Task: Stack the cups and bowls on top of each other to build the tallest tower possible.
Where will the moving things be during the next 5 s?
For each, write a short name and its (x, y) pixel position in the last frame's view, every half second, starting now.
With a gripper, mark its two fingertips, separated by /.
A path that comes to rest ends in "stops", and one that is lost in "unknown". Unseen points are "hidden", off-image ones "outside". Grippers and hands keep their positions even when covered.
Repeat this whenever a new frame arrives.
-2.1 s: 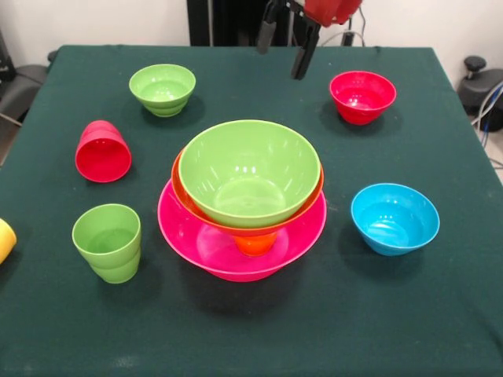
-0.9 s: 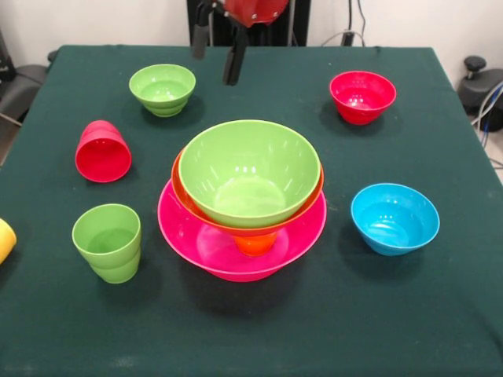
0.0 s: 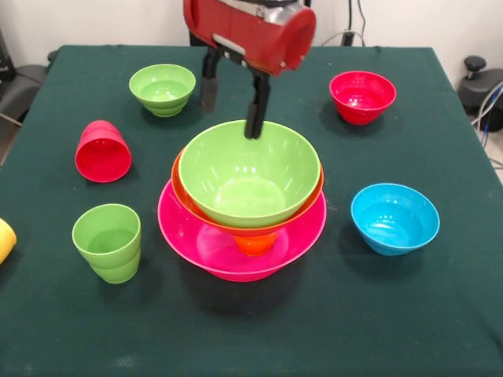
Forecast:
robot gripper: (208, 110)/(251, 137) (191, 102)/(238, 126) (144, 70)/(197, 92) (103, 50)/(163, 71) (129, 113)/(200, 124) (152, 166)/(221, 170) (143, 173)/(212, 173) (102, 169)/(175, 164) (74, 176)/(149, 170) (81, 194)/(151, 187) (92, 213)/(158, 203)

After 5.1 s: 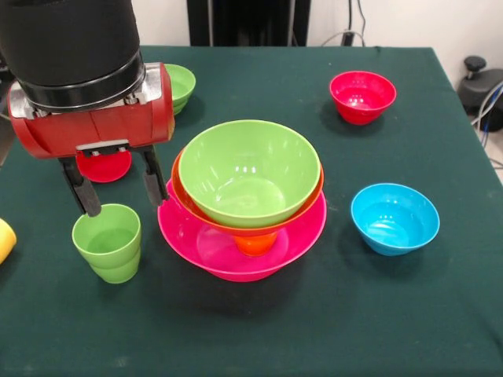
robot gripper: (93, 214)/(159, 204) (83, 213)/(150, 203) (81, 214)/(147, 204) (81, 221)/(145, 210) (77, 227)/(139, 216) (37, 231)/(102, 224) (31, 238)/(95, 232) (53, 233)/(116, 226) (58, 219)/(119, 212) stops

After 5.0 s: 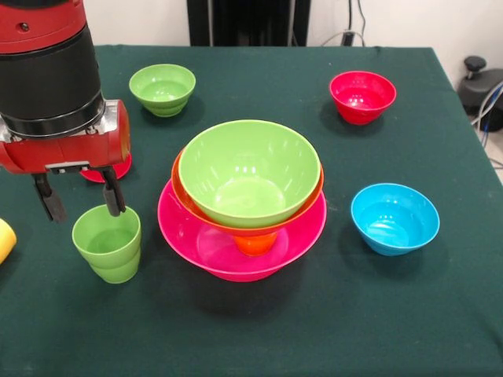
robot gripper: (57, 221)/(117, 215) (57, 221)/(116, 215) (59, 222)/(118, 215) (62, 224)/(121, 218) (66, 232)/(124, 225) (75, 240)/(131, 232) (85, 243)/(139, 235) (85, 243)/(139, 235) (85, 243)/(139, 235) (83, 243)/(137, 236) (80, 246)/(135, 238)

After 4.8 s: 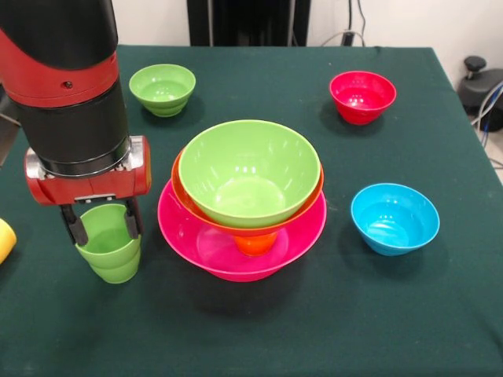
robot gripper: (80, 244)/(135, 237) (79, 247)/(135, 240) (83, 247)/(139, 240) (76, 246)/(134, 239) (69, 247)/(128, 240) (61, 244)/(119, 240) (50, 238)/(108, 234) (46, 238)/(104, 235) (52, 237)/(109, 233) (53, 233)/(108, 229) (47, 236)/(102, 233)

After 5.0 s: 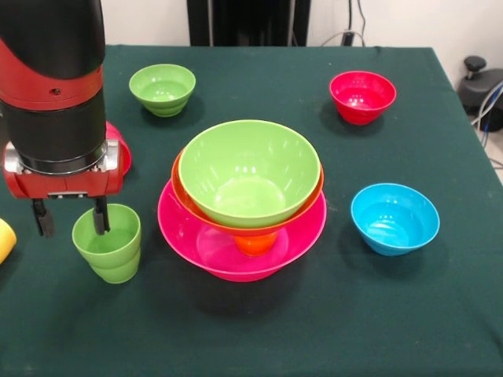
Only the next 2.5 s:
robot gripper: (47, 236)/(102, 233) (61, 239)/(116, 234) (95, 247)/(148, 240) (108, 258)/(156, 254) (106, 260)/(154, 256) (94, 258)/(142, 254)

